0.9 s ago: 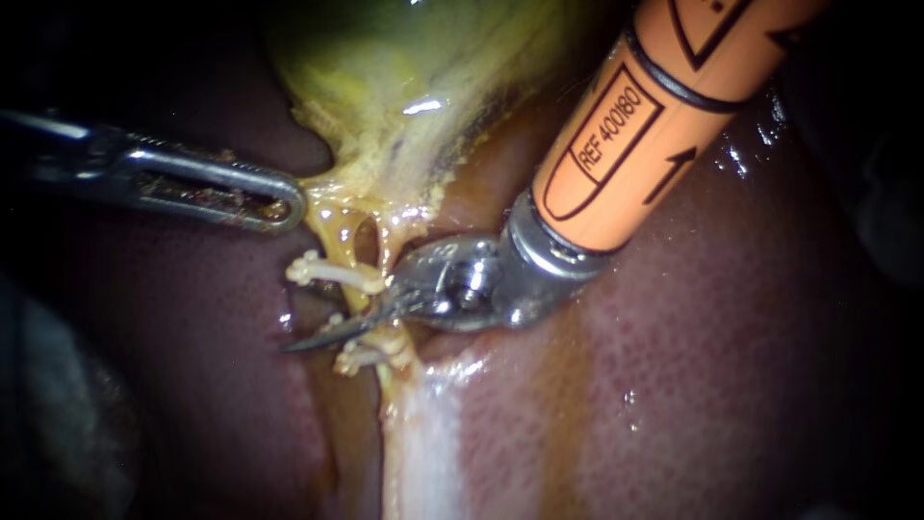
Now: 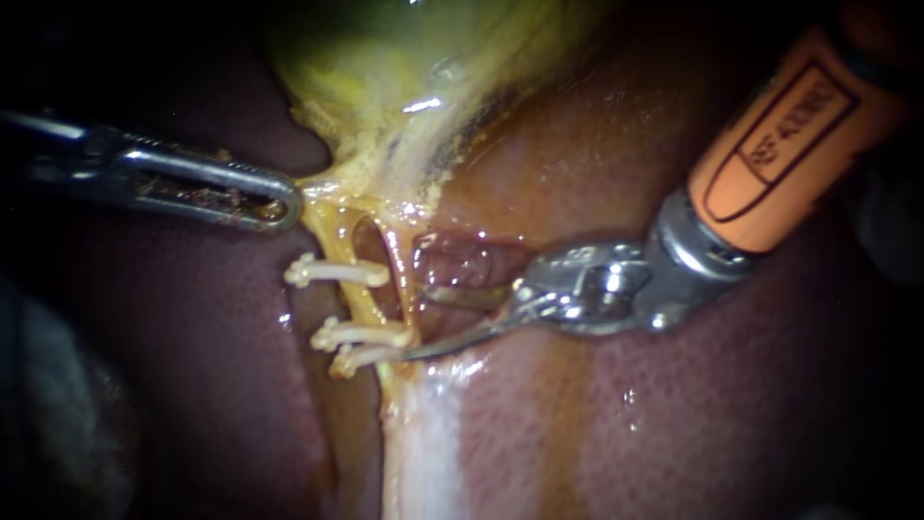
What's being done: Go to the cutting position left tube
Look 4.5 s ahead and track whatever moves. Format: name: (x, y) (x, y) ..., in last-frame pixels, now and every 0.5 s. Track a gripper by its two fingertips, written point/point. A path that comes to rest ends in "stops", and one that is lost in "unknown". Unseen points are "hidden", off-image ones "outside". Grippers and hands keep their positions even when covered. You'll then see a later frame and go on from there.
right gripper: (394, 360)/(417, 295) (433, 345)/(445, 279) (424, 345)/(433, 276) (384, 354)/(395, 282) (363, 357)/(378, 287) (349, 357)/(369, 290) (337, 350)/(364, 289) (318, 345)/(351, 286) (277, 348)/(293, 286) (243, 357)/(257, 295)

